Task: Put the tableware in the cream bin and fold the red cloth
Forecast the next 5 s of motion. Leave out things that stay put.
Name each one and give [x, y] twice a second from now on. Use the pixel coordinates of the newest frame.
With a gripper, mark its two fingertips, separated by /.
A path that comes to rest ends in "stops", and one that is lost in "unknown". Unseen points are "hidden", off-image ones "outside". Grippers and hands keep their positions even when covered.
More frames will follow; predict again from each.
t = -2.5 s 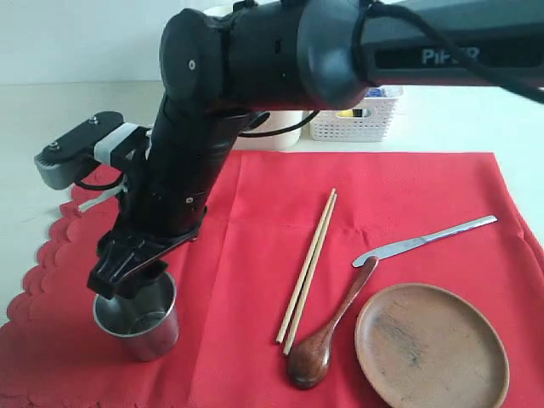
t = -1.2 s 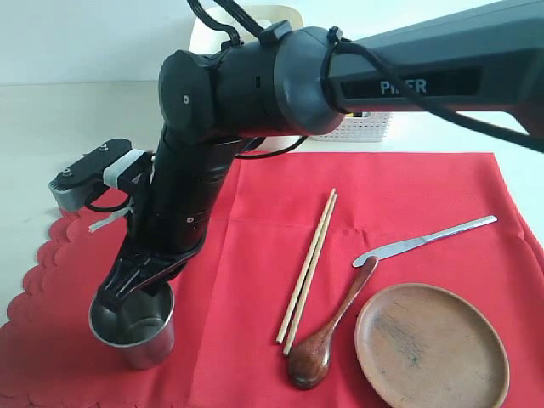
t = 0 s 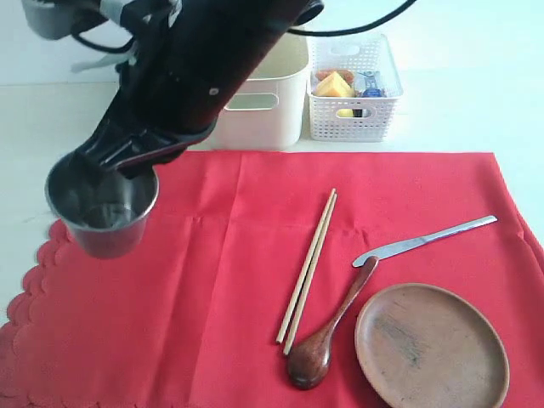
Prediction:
steel cup: [102, 203] [175, 93] [226, 12] [236, 5] [256, 47] [251, 88] [254, 85] stops
robot's right gripper: [124, 168]/[127, 166] [197, 70]/[199, 69] outside outside outside outside outside [341, 44]/[402, 22] [325, 161]/[379, 143] [298, 243]/[349, 223] [285, 253]/[337, 241]

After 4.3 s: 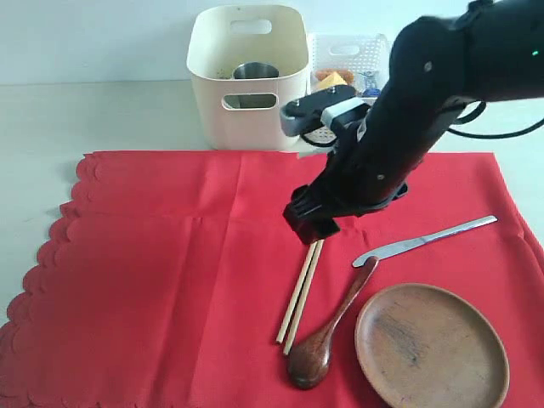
wooden chopstick: [306, 266] [306, 266] [301, 266] [316, 264] [314, 263] [314, 262] [311, 250] [315, 256] [320, 262] [297, 211] [285, 155]
wooden chopstick: [311, 274] [311, 274] [306, 274] [322, 270] [320, 269] [315, 267] [314, 255] [320, 261] [326, 267] [301, 216] [289, 161]
dark wooden spoon: [327, 332] [327, 332] [323, 332] [336, 340] [344, 337] [348, 335] [344, 334] [345, 333] [345, 331] [310, 284] [300, 242]
steel table knife: [422, 241] [422, 241] [417, 240] [406, 238] stops
brown wooden plate: [432, 350] [432, 350] [428, 349] [421, 349] [430, 346] [430, 346] [430, 346] [440, 345] [450, 343] stops
red scalloped cloth: [283, 287] [283, 287] [280, 287] [273, 287] stops
robot's right gripper: [302, 235]/[351, 210] [288, 249]/[339, 235] [286, 248]/[327, 241] [303, 246]/[311, 245] [302, 245]/[307, 244] [296, 228]/[302, 228] [292, 210]/[298, 210] [298, 235]/[307, 234] [301, 233]/[306, 232] [282, 176]/[288, 176] [273, 118]/[278, 118]

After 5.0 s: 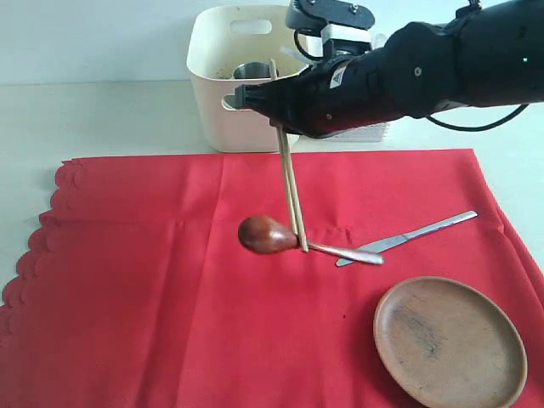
wooden chopstick: [285, 155] [301, 186] [281, 107] [256, 12] [262, 6] [257, 16] [225, 58] [209, 78] stops
wooden chopstick: [289, 161] [307, 190] [287, 110] [262, 15] [266, 8] [260, 21] [274, 64] [281, 84] stops
dark wooden spoon: [300, 242] [327, 315] [336, 313] stops
robot's right gripper: [273, 118]/[278, 118] [278, 154]/[283, 153] [253, 44]/[258, 42] outside outside outside outside outside [346, 52]/[389, 36] [331, 253]/[363, 223] [307, 312]/[334, 274]

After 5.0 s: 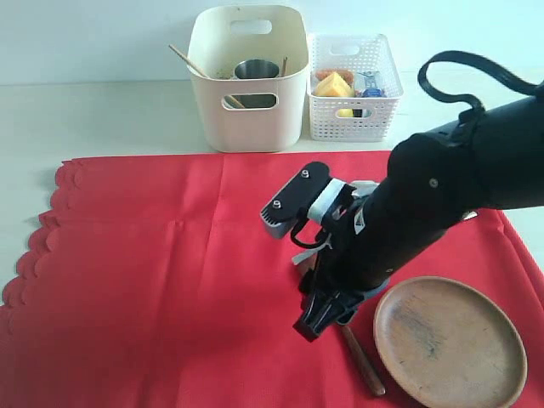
dark wooden spoon: [336, 313] [336, 313] [319, 276] [303, 240] [281, 153] [278, 11] [281, 9] [284, 32] [287, 56] [289, 70] [289, 70]
brown wooden plate: [450, 343] [450, 343] [458, 336] [467, 328] [473, 323] stops
robot's right gripper: [307, 312]/[334, 274] [314, 310]/[343, 276] [321, 305]/[330, 295] [313, 282]/[316, 278] [265, 153]/[269, 151] outside outside outside outside outside [439, 141]/[439, 141]

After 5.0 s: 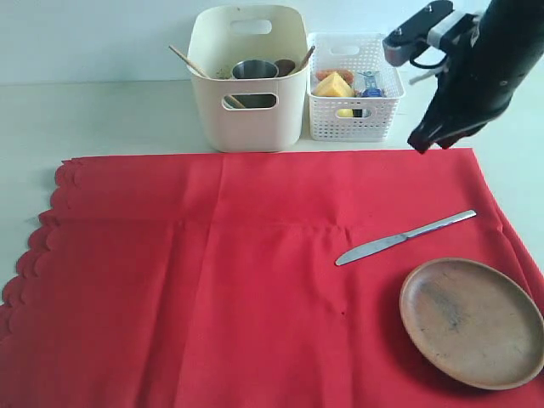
steel cup: [255, 82] [255, 82] [255, 82] [255, 82] [255, 82] [255, 82] [255, 82] [255, 82] [237, 76] stops
wooden chopstick: [209, 78] [209, 78] [209, 78] [209, 78] [209, 78] [209, 78] [209, 78] [209, 78] [205, 73] [205, 68] [205, 68]
wooden chopstick: hidden hidden hidden hidden hidden hidden hidden hidden [248, 82] [220, 88] [220, 88]
dark wooden spoon: [289, 70] [289, 70] [289, 70] [289, 70] [289, 70] [289, 70] [289, 70] [289, 70] [269, 82] [275, 85] [275, 85]
steel table knife: [404, 238] [404, 238] [404, 238] [402, 235] [404, 232] [390, 157] [364, 35] [303, 8] [243, 72] [228, 79] [228, 79]
robot's right gripper: [439, 141]/[439, 141] [410, 200]/[424, 174] [420, 240]/[423, 209] [410, 240]/[410, 209] [410, 237]/[410, 228] [400, 199]/[401, 191] [354, 14]/[362, 9] outside [259, 3]/outside outside outside

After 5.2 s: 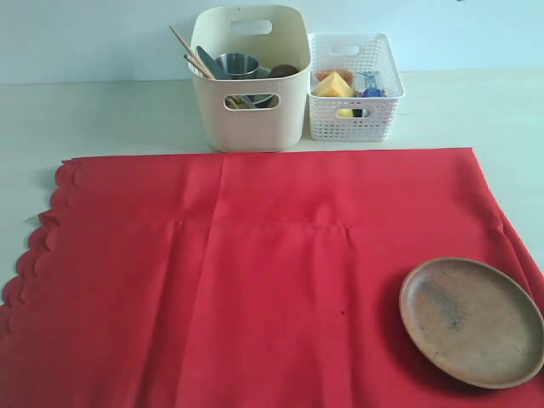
brown wooden plate: [473, 323] [473, 323] [473, 323] [469, 323] [453, 322] [437, 321] [400, 308] [380, 285] [375, 275] [375, 275] [366, 267]
robot's right gripper: outside [487, 202]/[492, 200] [478, 240]/[516, 213] [462, 276]/[494, 250] [461, 297]/[488, 273] [472, 284]/[476, 281] [437, 259]/[439, 258] [402, 197]/[403, 197] [431, 239]/[451, 236] [393, 252]/[426, 250] [390, 265]/[403, 264]

